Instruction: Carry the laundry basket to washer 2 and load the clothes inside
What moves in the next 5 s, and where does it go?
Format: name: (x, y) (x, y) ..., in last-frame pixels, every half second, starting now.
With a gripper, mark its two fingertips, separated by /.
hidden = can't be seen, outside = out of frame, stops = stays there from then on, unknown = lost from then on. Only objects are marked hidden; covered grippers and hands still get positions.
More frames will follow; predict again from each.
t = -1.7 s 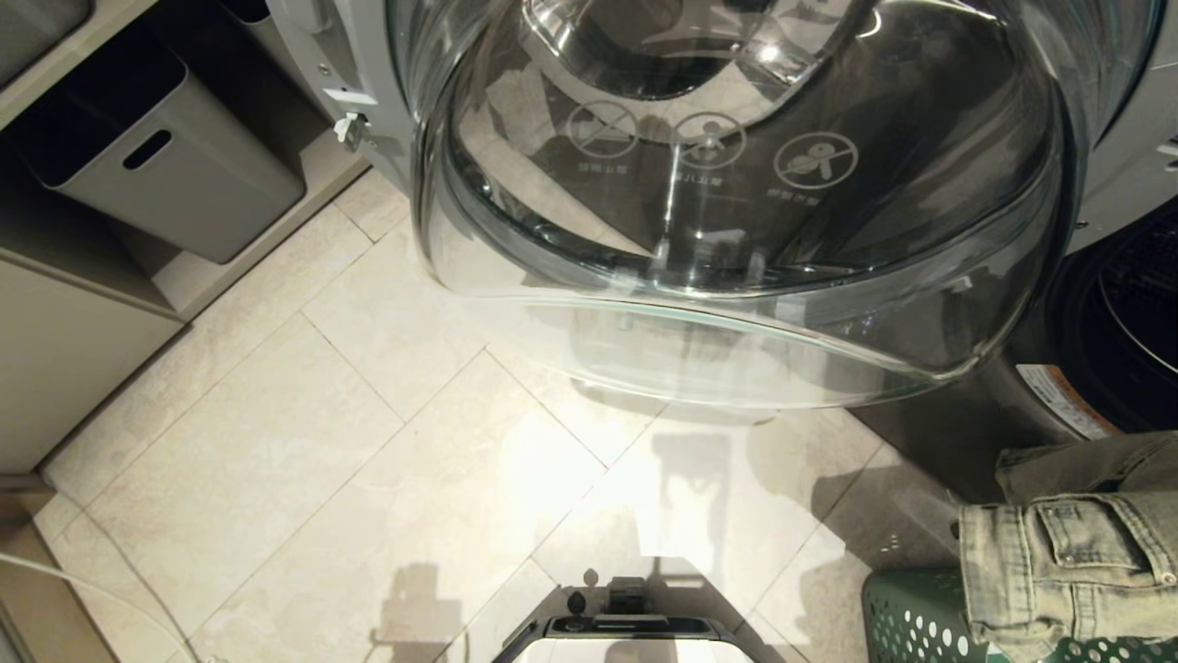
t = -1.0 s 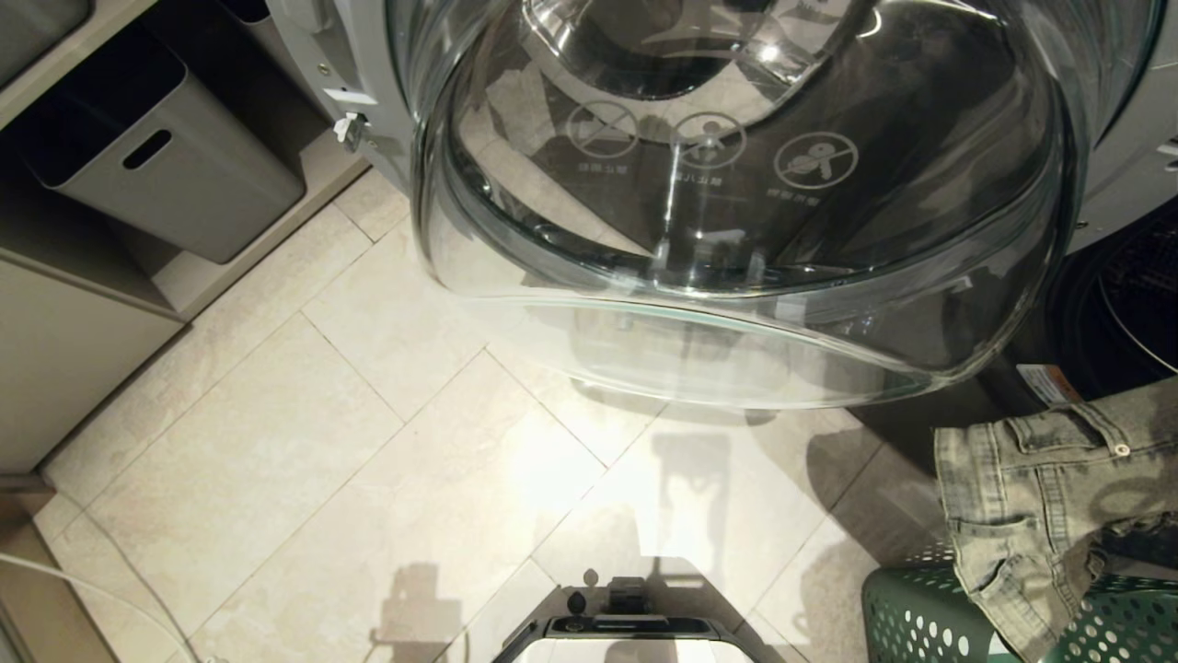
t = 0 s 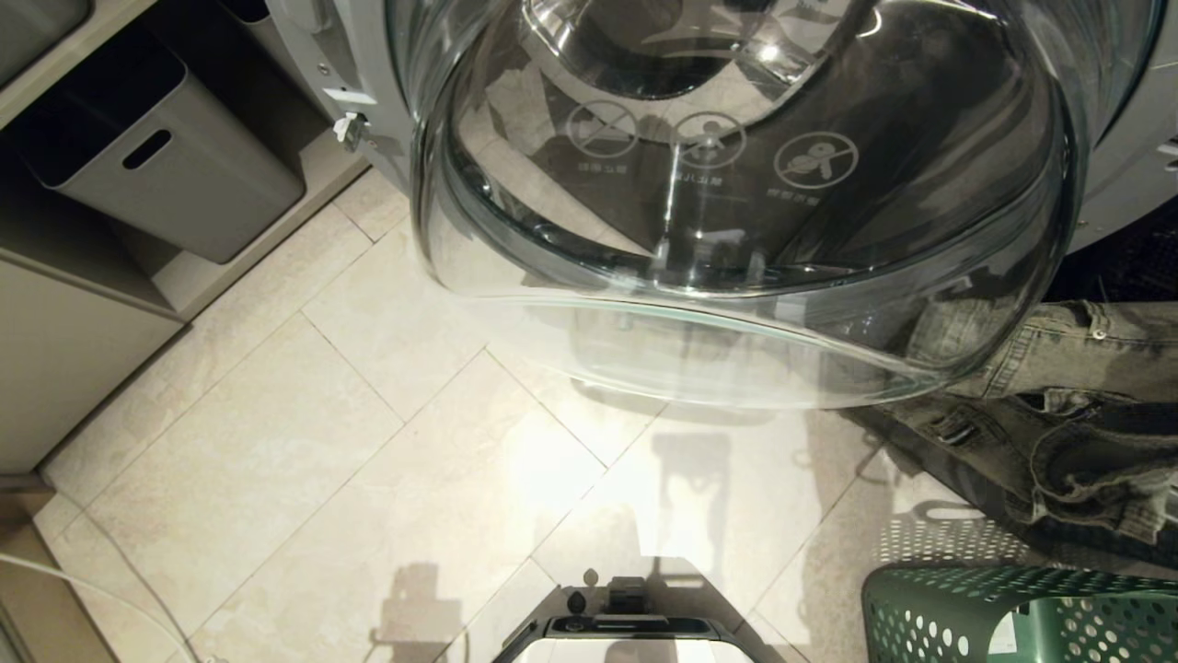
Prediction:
faded grey-green jeans: (1040, 416) (1043, 418) (1046, 420) (1049, 421) (1041, 410) (1033, 400) (1012, 399) (982, 392) (950, 334) (937, 293) (938, 264)
robot's right gripper: outside outside outside outside outside outside outside (1176, 323)/outside (1061, 220)/(1071, 220) (1054, 125)/(1063, 124) outside

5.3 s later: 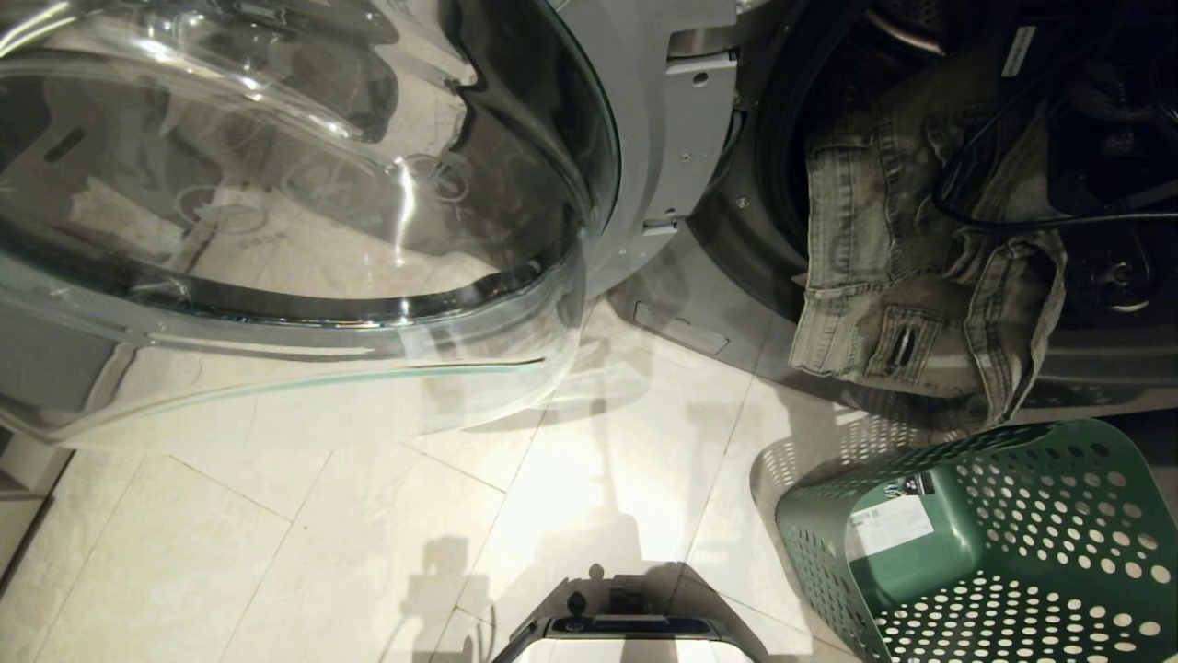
faded grey-green jeans: (935, 247) (931, 222) (926, 229) (926, 233) (925, 248) (924, 260) stops
robot's right gripper: outside outside outside outside (1043, 34)/(1158, 43) (987, 92)/(1116, 87) (952, 269)/(1081, 242) (973, 395)/(1102, 356) (946, 399)/(1075, 383) (949, 366)/(1081, 355) (941, 360)/(1070, 354)

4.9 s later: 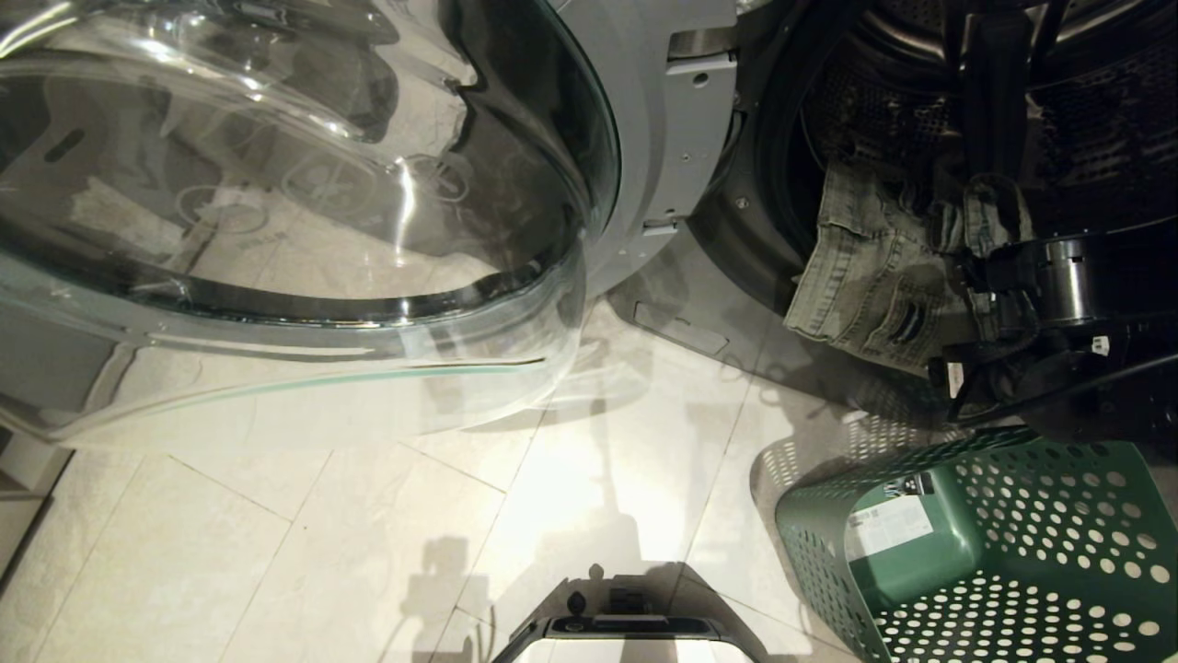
faded grey-green jeans: (924, 260) (924, 260) (924, 260) (924, 260) (928, 255) (934, 233) (925, 200) (931, 156) (931, 145) (929, 150) (927, 157)
robot's right gripper: (942, 359)/(1072, 353) (944, 361)/(1073, 356) (948, 365)/(1065, 361) (1001, 365)/(1009, 365) (991, 345)/(997, 345) (1025, 137)/(1033, 137) (980, 5)/(988, 2) outside outside (932, 33)/outside (919, 233)/(1026, 196)

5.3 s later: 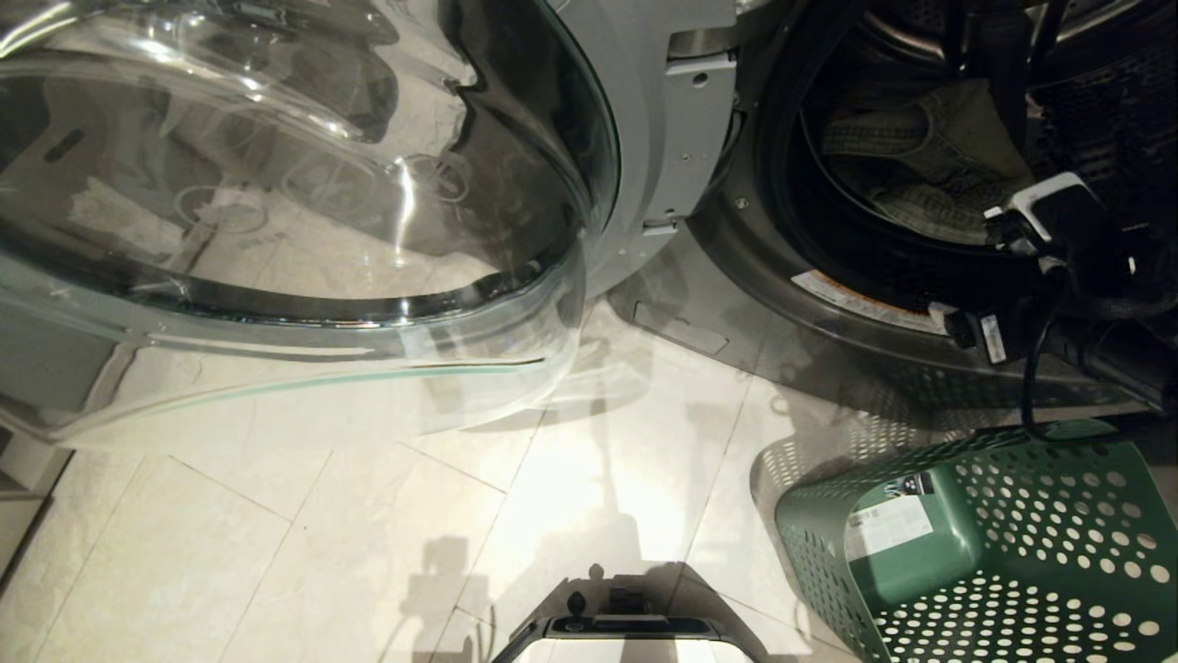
faded grey-green jeans: (926, 160) (924, 159) (922, 157) (909, 154) (901, 155) (896, 158) stops
robot's right gripper: (936, 302)/(1048, 263) (940, 243)/(1066, 210) (953, 218)/(1019, 205) (952, 163)/(956, 162) (990, 24)/(995, 24) (966, 109)/(971, 110) (1016, 203)/(1021, 203) outside outside outside outside

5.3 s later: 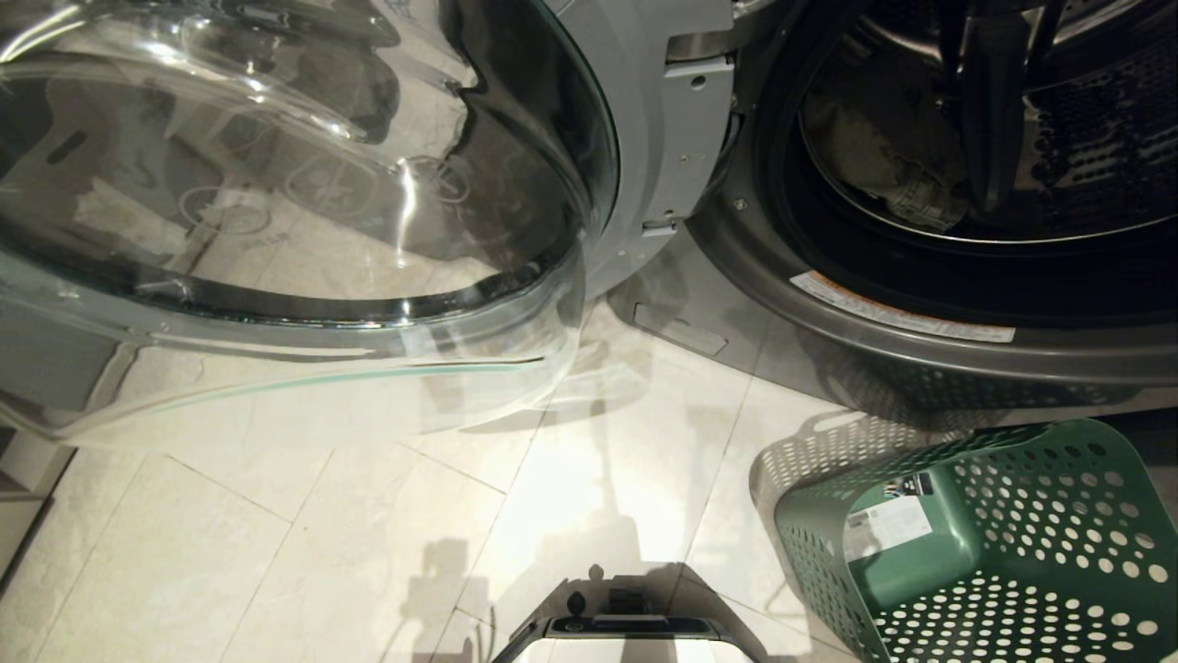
faded grey-green jeans: (889, 160) (889, 160) (889, 160) (889, 160) (886, 164) (863, 194) (832, 231) (807, 267) (788, 302) (775, 335) (768, 355)

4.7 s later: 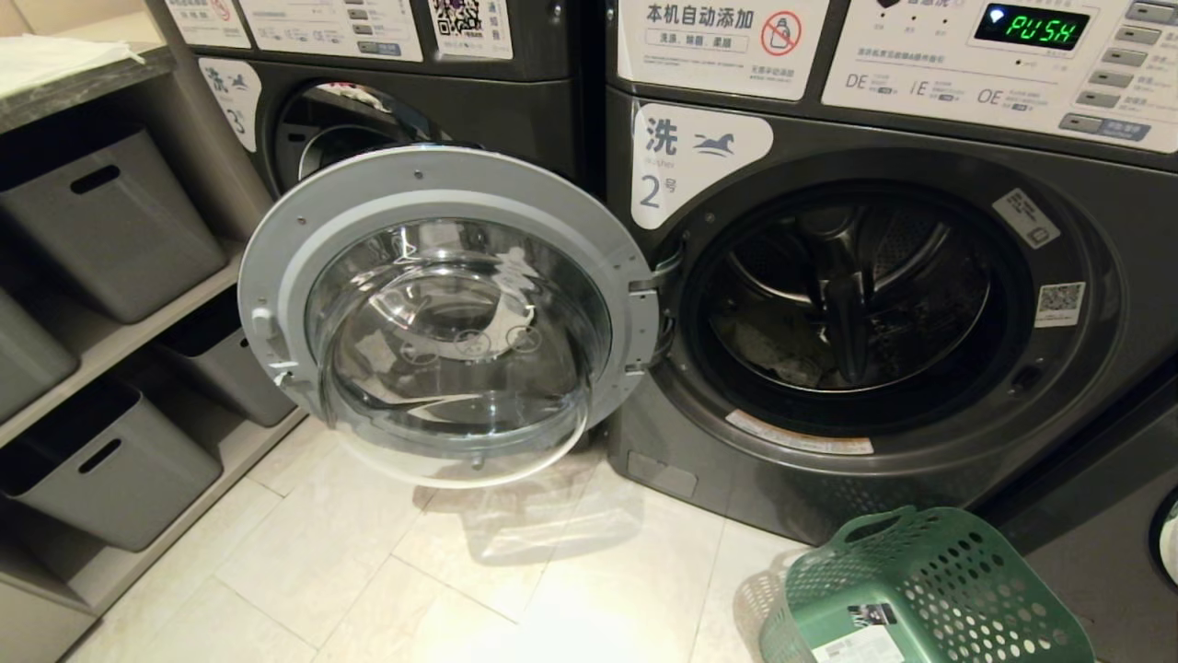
faded grey-green jeans: (771, 346) (767, 359) (762, 371) (758, 383) stops
robot's right gripper: outside outside outside outside outside outside outside outside (1089, 607)/(1094, 610) (1081, 655)/outside outside

